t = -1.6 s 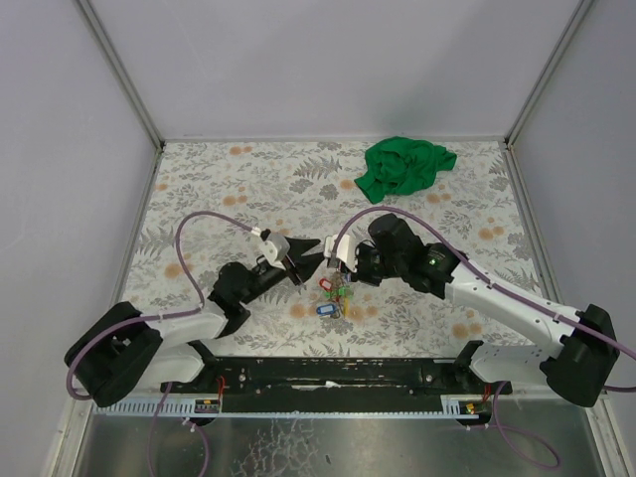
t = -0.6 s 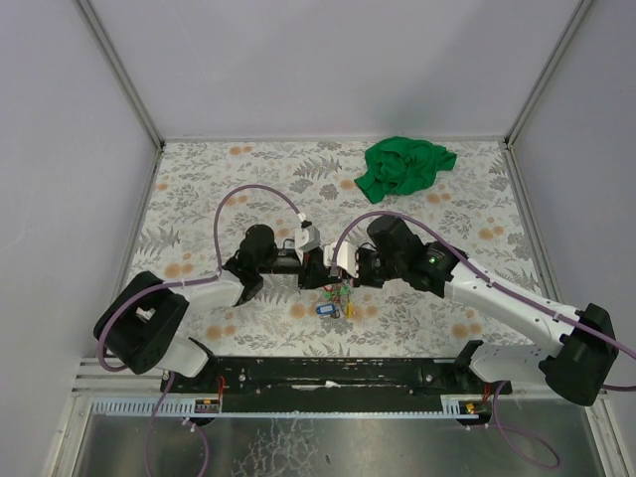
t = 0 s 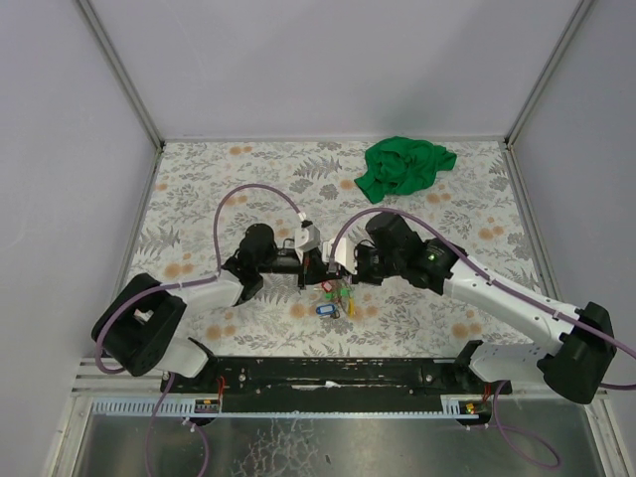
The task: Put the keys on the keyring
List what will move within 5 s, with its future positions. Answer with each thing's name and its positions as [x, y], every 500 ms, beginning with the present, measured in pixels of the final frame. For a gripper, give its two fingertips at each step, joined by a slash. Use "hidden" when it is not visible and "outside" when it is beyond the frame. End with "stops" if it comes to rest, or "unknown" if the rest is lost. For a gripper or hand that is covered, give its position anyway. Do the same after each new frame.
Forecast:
robot's left gripper: [342, 273]/[342, 273] [339, 274]/[339, 275] [337, 273]/[337, 273] [337, 275]/[338, 275] [336, 271]/[336, 271] [331, 263]/[331, 263] [326, 257]/[326, 258] [321, 244]/[327, 251] [332, 255]/[336, 270] [340, 262]/[340, 270] [345, 266]/[344, 276]
robot's right gripper: [348, 272]/[348, 272] [346, 273]/[346, 273] [343, 274]/[343, 274] [342, 275]/[342, 275] [340, 275]/[340, 275] [339, 271]/[339, 271] [335, 267]/[335, 267] [345, 268]/[345, 268] [346, 269]/[346, 269] [350, 274]/[350, 274] [353, 278]/[353, 278]

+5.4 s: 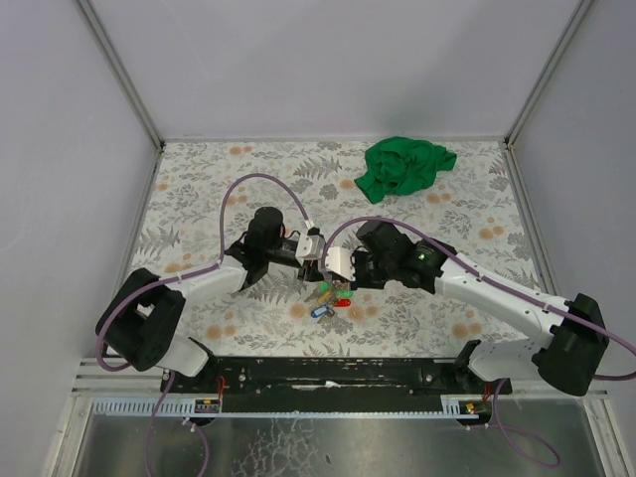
robot's left gripper: [346, 267]/[345, 276] [337, 267]/[336, 277] [337, 264]/[336, 276] [337, 268]/[337, 273] [337, 267]/[337, 268] [334, 261]/[334, 261] [336, 259]/[336, 260] [331, 256]/[332, 256] [329, 247]/[330, 247] [325, 245]/[326, 245] [329, 253]/[329, 253]
robot's right gripper: [353, 277]/[353, 277] [347, 268]/[347, 268] [345, 270]/[345, 270] [343, 270]/[343, 270] [343, 270]/[343, 270] [340, 267]/[340, 267] [341, 268]/[341, 268] [339, 263]/[339, 263] [343, 285]/[343, 285] [354, 267]/[356, 257] [343, 263]/[343, 250]

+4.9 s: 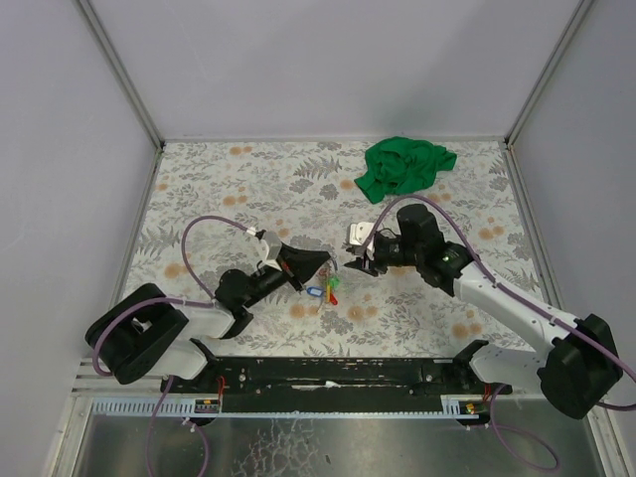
robot's left gripper: [328, 251]/[328, 252] [332, 254]/[332, 254] [331, 254]/[332, 254] [329, 254]/[329, 254] [322, 244]/[327, 252] [332, 250]/[336, 263] [339, 261]/[339, 262] [334, 254]/[334, 254] [332, 252]/[332, 252] [323, 240]/[327, 245] [317, 240]/[326, 251]
robot's right gripper: [345, 264]/[346, 250] [336, 260]/[336, 252] [335, 263]/[335, 263] [336, 262]/[336, 262] [344, 260]/[344, 260] [344, 261]/[344, 261] [345, 262]/[345, 262] [346, 260]/[346, 260] [340, 264]/[340, 264] [343, 260]/[343, 260] [343, 255]/[343, 255]

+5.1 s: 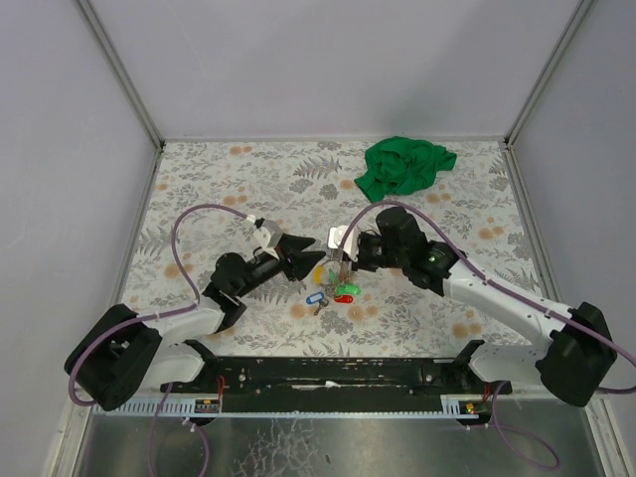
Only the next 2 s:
keyring with colourful tagged keys: [333, 284] [325, 258] [326, 275] [324, 282] [327, 280]
robot's left gripper: [315, 239]/[324, 249] [274, 220]/[298, 227] [256, 229]/[282, 227] [268, 253]/[294, 251] [262, 260]/[289, 257]
robot's right gripper: [341, 253]/[341, 253] [331, 228]/[331, 228] [345, 279]/[345, 279] [333, 302]/[337, 296] [356, 276]/[383, 254]

